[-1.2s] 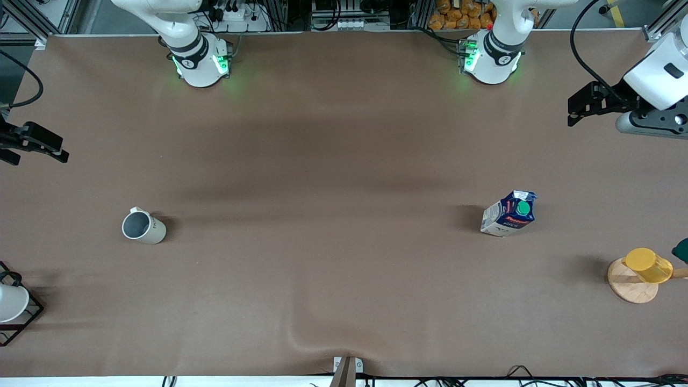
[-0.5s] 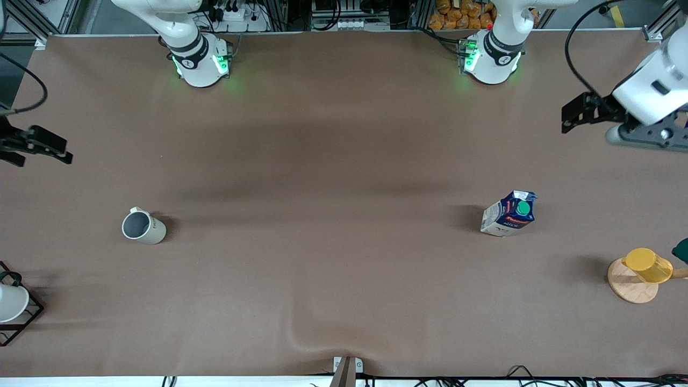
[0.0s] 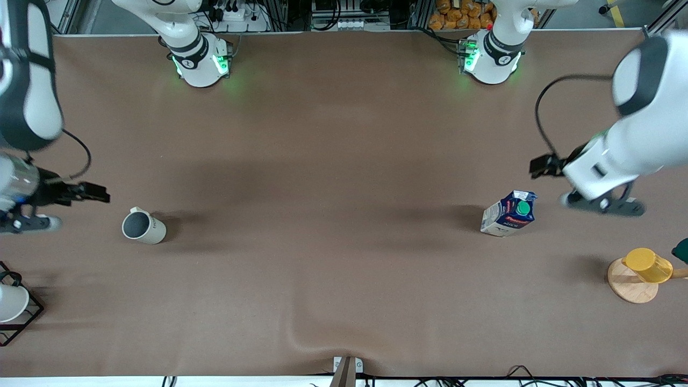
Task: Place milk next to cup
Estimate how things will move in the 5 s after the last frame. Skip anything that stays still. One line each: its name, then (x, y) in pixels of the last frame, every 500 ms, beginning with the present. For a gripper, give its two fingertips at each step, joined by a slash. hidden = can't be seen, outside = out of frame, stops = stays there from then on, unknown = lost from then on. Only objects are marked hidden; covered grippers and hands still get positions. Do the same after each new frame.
grey mug: (143, 226) (143, 226) (143, 226) (147, 224) (177, 216) (245, 206) (301, 204) (344, 213) (349, 214) stops
blue and white milk carton: (509, 214) (509, 214) (509, 214) (509, 214) (507, 215) (500, 214) (497, 211) (497, 208) (479, 196) (430, 172) (375, 147)
robot's left gripper: (533, 177)/(574, 183) (509, 201)/(544, 206) (505, 203)/(539, 208) (505, 205)/(525, 208) (514, 209)/(526, 211) (512, 205)/(523, 207) (501, 202)/(512, 203) (502, 197)/(513, 199) (485, 189)/(496, 190) (433, 160)/(444, 159) (368, 131)/(378, 129)
robot's right gripper: (72, 203)/(107, 199) (86, 219)/(117, 217) (107, 221)/(131, 219) (130, 224)/(132, 224) (150, 212)/(152, 212) (226, 194)/(227, 195) (315, 195)/(316, 196) (341, 205)/(342, 206) (325, 192)/(341, 205) (210, 194)/(240, 212) (111, 215)/(142, 221)

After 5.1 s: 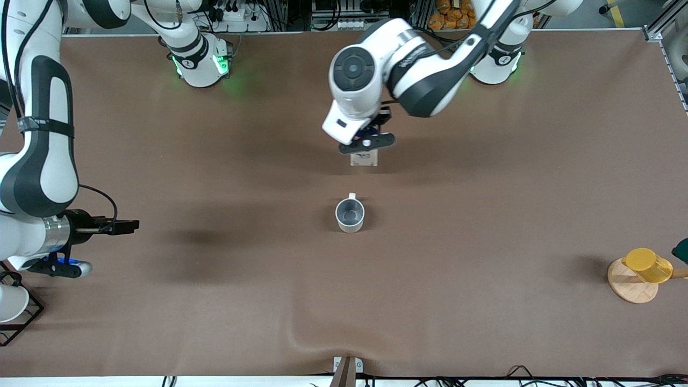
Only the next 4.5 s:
blue and white milk carton: (364, 142) (359, 152) (354, 163) (353, 169) (354, 174) stops
robot's left gripper: (358, 130)/(369, 128) (340, 143)/(350, 141) (343, 151)/(352, 149) (349, 161)/(358, 159) (348, 166)/(358, 164) (347, 170)/(357, 168) (346, 172)/(359, 169) (332, 173)/(363, 166) (385, 173)/(422, 162) (466, 173)/(509, 167)
robot's right gripper: (105, 219)/(137, 223) (92, 211)/(126, 212) (33, 169)/(71, 171) (29, 174)/(68, 175) (15, 174)/(58, 175) (18, 171)/(60, 172) (41, 169)/(83, 168) stops

